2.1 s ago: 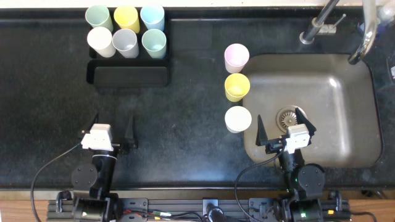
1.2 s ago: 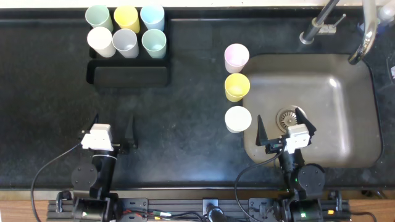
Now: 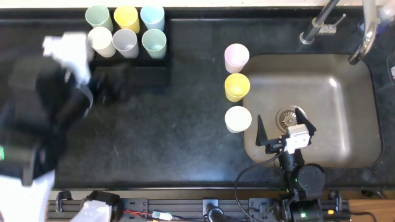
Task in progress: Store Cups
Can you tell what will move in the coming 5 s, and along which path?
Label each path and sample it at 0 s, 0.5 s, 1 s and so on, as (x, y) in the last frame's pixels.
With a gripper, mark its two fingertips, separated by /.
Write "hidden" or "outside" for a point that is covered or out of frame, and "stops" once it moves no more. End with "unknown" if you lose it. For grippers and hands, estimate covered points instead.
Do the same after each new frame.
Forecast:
pink cup: (236, 58) (236, 58) (236, 58) (236, 59) (232, 52) (179, 44) (72, 36) (86, 59) (93, 62) (96, 64) (97, 67)
robot's left gripper: (85, 65)/(126, 64) (170, 46)/(207, 48) (203, 53)/(233, 53) (208, 53)/(237, 51) (223, 52)/(223, 52) (178, 12)/(178, 12) (50, 45)/(50, 45) (70, 60)/(70, 60) (79, 62)/(79, 62) (83, 63)/(83, 63) (83, 64)/(87, 63)

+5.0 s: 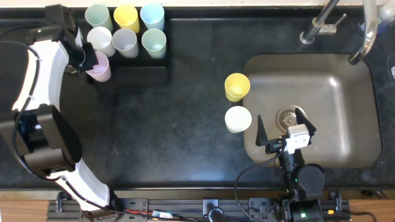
yellow cup: (237, 87) (237, 87) (237, 87) (237, 87) (237, 87) (236, 88) (202, 50) (171, 48) (143, 56) (121, 63) (122, 66)
robot's left gripper: (83, 64)/(87, 63) (59, 52)/(90, 43) (173, 63)/(209, 64) (207, 78)/(239, 80) (209, 83)/(238, 85) (225, 86)/(227, 86) (202, 60)/(203, 59) (103, 64)/(103, 63) (113, 71)/(113, 71) (119, 72)/(119, 71) (120, 74)/(120, 73)

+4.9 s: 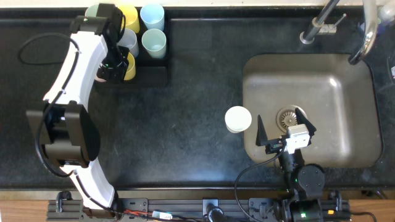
robot's left gripper: (120, 74)/(120, 73) (121, 75)/(121, 75) (118, 77)/(123, 60) outside (52, 63)/(97, 64) (76, 101)/(115, 105) (88, 108)/(121, 108) (93, 113)/(125, 112) stops

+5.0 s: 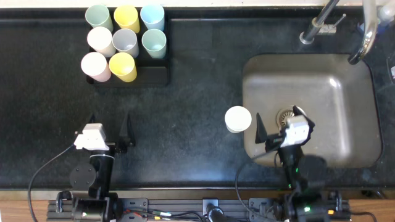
white cup: (238, 119) (238, 119) (238, 119) (238, 119) (238, 119) (209, 100) (180, 80) (154, 64) (155, 68) stops
robot's right gripper: (260, 114)/(295, 107) (268, 106)/(305, 97) (256, 126)/(288, 121) (248, 120)/(277, 115) (246, 118)/(262, 115) (248, 108)/(248, 108) (194, 48)/(194, 48) (170, 64)/(170, 64) (170, 69)/(171, 69) stops

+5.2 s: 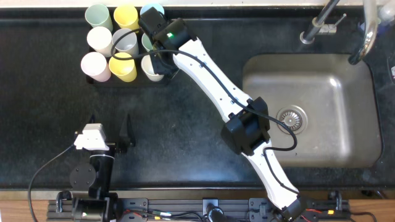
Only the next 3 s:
robot's right gripper: (169, 68)/(174, 66) (172, 49)/(199, 40) (272, 41)/(314, 34) (284, 92)/(327, 88) (274, 110)/(313, 107) (269, 113)/(305, 111) (269, 113)/(305, 111)

